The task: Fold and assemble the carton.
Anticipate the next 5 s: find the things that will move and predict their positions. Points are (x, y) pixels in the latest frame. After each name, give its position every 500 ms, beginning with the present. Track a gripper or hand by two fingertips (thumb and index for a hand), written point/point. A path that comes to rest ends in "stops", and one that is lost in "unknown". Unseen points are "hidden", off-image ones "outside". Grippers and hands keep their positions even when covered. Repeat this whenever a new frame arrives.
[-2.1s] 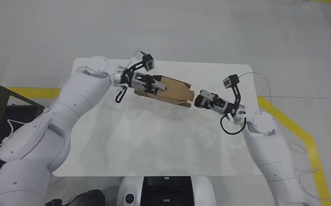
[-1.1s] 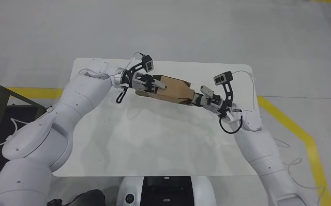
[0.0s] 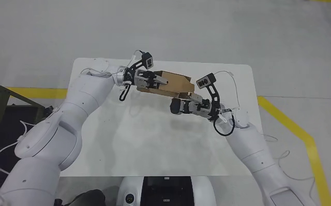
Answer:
brown cardboard carton: (168, 85) (170, 85) (166, 86) (164, 87) (164, 93) (165, 99) (165, 102) (165, 102) (164, 103) (164, 106) (161, 109)
robot's left gripper: (168, 83)/(168, 83) (169, 85)/(169, 85) (165, 85)/(165, 85) (164, 87)/(164, 86) (164, 99)/(165, 99) (170, 102)/(170, 102) (164, 92)/(164, 92) (164, 97)/(164, 97) (165, 105)/(165, 105) (164, 107)/(164, 107) (165, 109)/(165, 109)
robot's right gripper: (192, 94)/(170, 104) (190, 92)/(168, 101) (202, 95)/(178, 104) (206, 90)/(181, 99) (208, 87)/(182, 96) (194, 89)/(173, 99) (208, 89)/(183, 97) (201, 85)/(179, 95) (195, 86)/(178, 94) (199, 85)/(181, 92) (191, 88)/(174, 95)

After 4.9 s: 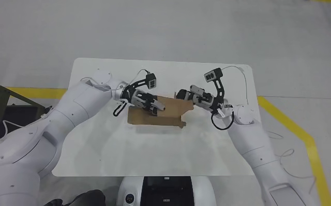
brown cardboard carton: (161, 111) (160, 100) (155, 95) (158, 93) (161, 91) (163, 90) (165, 94) (166, 96) (166, 97) (165, 97) (169, 98)
robot's left gripper: (165, 110)/(165, 110) (162, 100)/(162, 100) (155, 94)/(155, 94) (161, 98)/(161, 98) (164, 92)/(164, 91) (162, 90)/(162, 90) (165, 95)/(165, 94) (168, 96)/(168, 96) (168, 96)/(168, 95) (167, 96)/(167, 96) (163, 101)/(159, 88)
robot's right gripper: (193, 87)/(176, 94) (202, 81)/(183, 89) (205, 82)/(189, 94) (194, 91)/(182, 103) (192, 93)/(179, 104) (194, 93)/(181, 103) (191, 91)/(178, 101) (182, 95)/(173, 104) (171, 99)/(168, 102) (169, 100)/(169, 101) (172, 99)/(172, 100)

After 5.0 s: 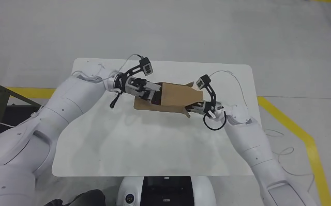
brown cardboard carton: (169, 98) (168, 99) (167, 98) (166, 97) (165, 97) (164, 97) (162, 95) (159, 88) (158, 85) (160, 89) (161, 93)
robot's left gripper: (163, 101)/(159, 88) (161, 103)/(155, 86) (162, 96)/(162, 96) (163, 96)/(163, 96) (161, 101)/(159, 87) (164, 98)/(163, 91) (163, 94)/(163, 94) (156, 83)/(156, 83) (159, 84)/(159, 84) (161, 87)/(161, 87) (163, 94)/(163, 94)
robot's right gripper: (172, 99)/(172, 100) (171, 100)/(171, 100) (171, 98)/(171, 98) (170, 99)/(170, 99) (169, 99)/(169, 99) (169, 98)/(169, 98) (170, 95)/(170, 97) (188, 96)/(178, 104) (188, 97)/(175, 104) (187, 96)/(173, 101) (187, 95)/(174, 100)

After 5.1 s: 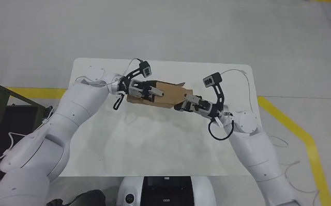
brown cardboard carton: (161, 94) (160, 97) (158, 100) (159, 99) (158, 100) (157, 102) (155, 104) (155, 102) (154, 98) stops
robot's left gripper: (164, 95)/(164, 95) (162, 96)/(162, 96) (163, 97)/(163, 97) (161, 96)/(161, 96) (161, 103)/(161, 103) (159, 102)/(159, 102) (159, 98)/(159, 98) (161, 100)/(161, 100) (157, 94)/(157, 94) (155, 97)/(155, 97) (159, 97)/(159, 97)
robot's right gripper: (187, 95)/(173, 100) (197, 96)/(177, 99) (192, 97)/(171, 100) (204, 92)/(180, 96) (211, 82)/(187, 90) (210, 84)/(183, 91) (201, 92)/(173, 99) (197, 91)/(170, 97) (206, 88)/(179, 93) (208, 88)/(182, 92) (194, 89)/(176, 94)

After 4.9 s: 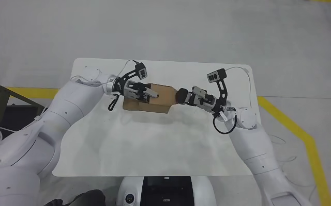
brown cardboard carton: (152, 98) (151, 99) (151, 99) (151, 99) (150, 98) (149, 100) (148, 107) (149, 111) (148, 108) (143, 105) (137, 108)
robot's left gripper: (159, 97)/(159, 97) (158, 96)/(157, 96) (158, 98)/(158, 97) (159, 97)/(159, 97) (159, 97)/(159, 96) (156, 95)/(156, 95) (159, 110)/(159, 110) (159, 110)/(159, 110) (159, 110)/(159, 110) (156, 101)/(156, 101) (148, 115)/(148, 115)
robot's right gripper: (195, 88)/(177, 94) (191, 89)/(175, 95) (189, 91)/(171, 97) (184, 91)/(166, 98) (184, 89)/(166, 97) (196, 87)/(175, 93) (201, 89)/(179, 95) (205, 91)/(184, 97) (205, 91)/(184, 97) (200, 91)/(182, 99) (197, 97)/(183, 105)

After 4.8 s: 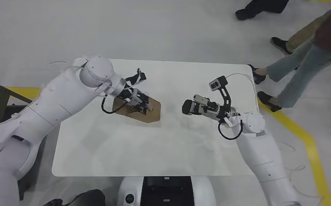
brown cardboard carton: (138, 108) (135, 110) (142, 108) (145, 108) (148, 108) stops
robot's left gripper: (152, 111)/(153, 110) (148, 115)/(149, 115) (155, 112)/(155, 112) (151, 111)/(165, 111) (151, 110)/(180, 109) (154, 101)/(170, 96) (131, 84)/(141, 87) (123, 80)/(135, 92) (116, 74)/(130, 85) (105, 68)/(116, 89) (103, 69)/(114, 90)
robot's right gripper: (196, 97)/(181, 105) (200, 96)/(184, 105) (206, 94)/(189, 103) (208, 95)/(190, 103) (205, 95)/(188, 104) (197, 95)/(182, 103) (189, 96)/(177, 104) (181, 100)/(172, 105) (175, 105)/(171, 105) (173, 115)/(173, 102) (167, 118)/(170, 100)

